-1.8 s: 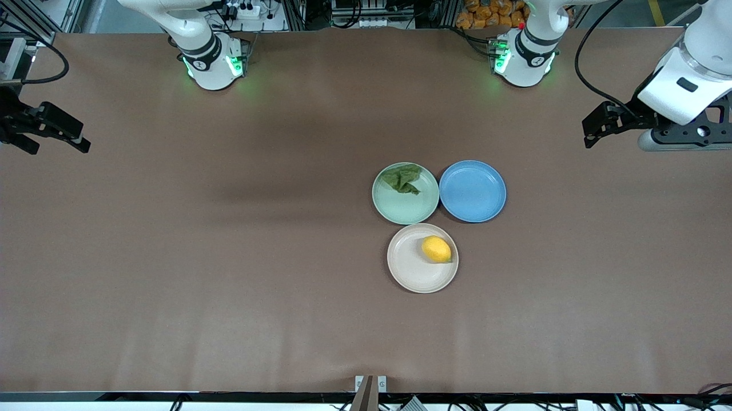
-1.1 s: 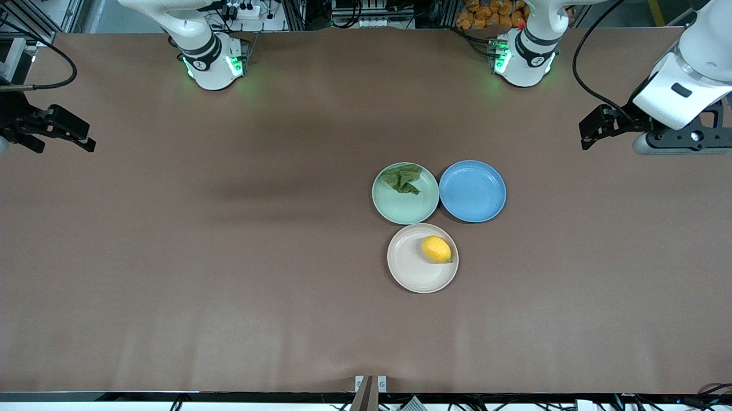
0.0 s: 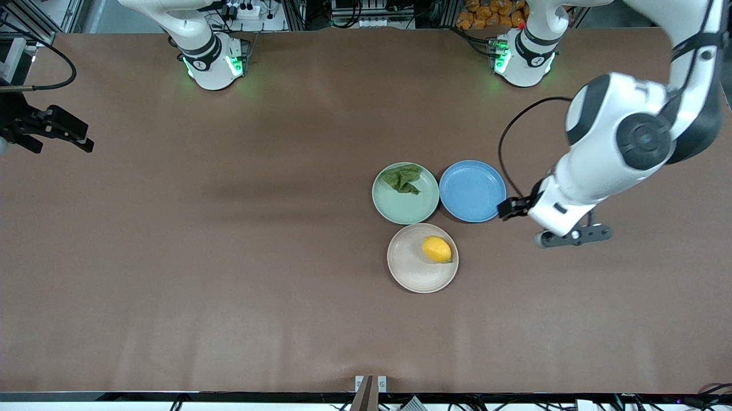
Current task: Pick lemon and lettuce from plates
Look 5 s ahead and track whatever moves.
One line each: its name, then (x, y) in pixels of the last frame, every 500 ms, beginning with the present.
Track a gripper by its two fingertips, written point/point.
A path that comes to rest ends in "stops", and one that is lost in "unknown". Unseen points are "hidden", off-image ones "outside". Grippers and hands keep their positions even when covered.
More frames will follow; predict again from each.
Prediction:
yellow lemon: (437, 249) (437, 249) (437, 249) (437, 249) (437, 249) (437, 249) (436, 249) (437, 251) (445, 256) (479, 255) (515, 247)
robot's left gripper: (505, 217)/(543, 212) (468, 240)/(501, 229) (448, 259)/(475, 243) (431, 258)/(455, 241) (428, 260)/(453, 242) (426, 259)/(450, 242) (425, 260)/(448, 245) (429, 259)/(444, 248) (437, 268)/(453, 255) (475, 267)/(492, 255) (514, 259)/(532, 248)

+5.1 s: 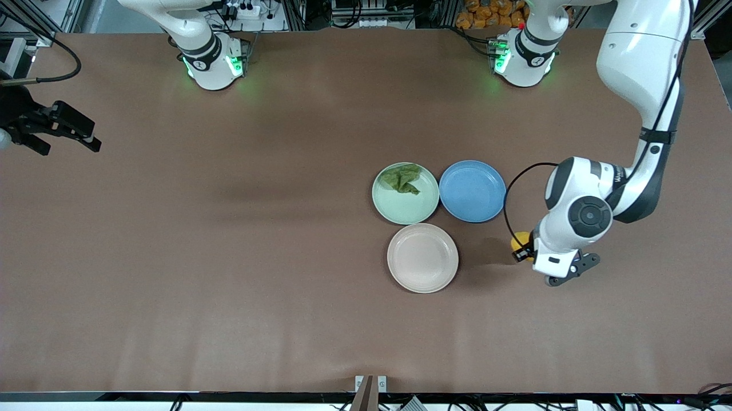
yellow lemon: (525, 244) (551, 243) (547, 247) stops
green lettuce leaf: (403, 179) (403, 179) (403, 179) (403, 179) (403, 179) (403, 179) (403, 185) (402, 195) hidden (256, 233) (231, 237)
robot's left gripper: (521, 256)/(539, 245) (549, 253)/(568, 245) (540, 254)/(569, 241) (529, 250)/(558, 238) (522, 237)/(550, 225) (557, 253)/(583, 237) (610, 258)/(634, 241) (617, 257)/(643, 240) (620, 216)/(658, 204) (626, 171)/(671, 166) (622, 148)/(672, 147)
robot's right gripper: (50, 151)/(97, 148) (70, 150)/(117, 146) (215, 171)/(257, 171) (328, 184)/(362, 191) (382, 185)/(412, 190) (392, 181)/(421, 185) (391, 184)/(414, 187) (401, 195)/(402, 195) (379, 213)/(380, 213) (273, 236)/(274, 236) (204, 248)/(206, 249)

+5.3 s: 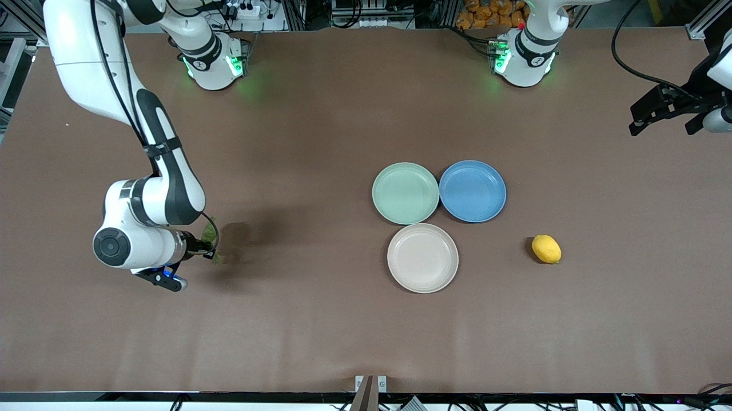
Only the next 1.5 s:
robot's right gripper: (205, 245)/(206, 246) (180, 246)/(192, 252) (126, 226)/(157, 241) (83, 205)/(118, 220)

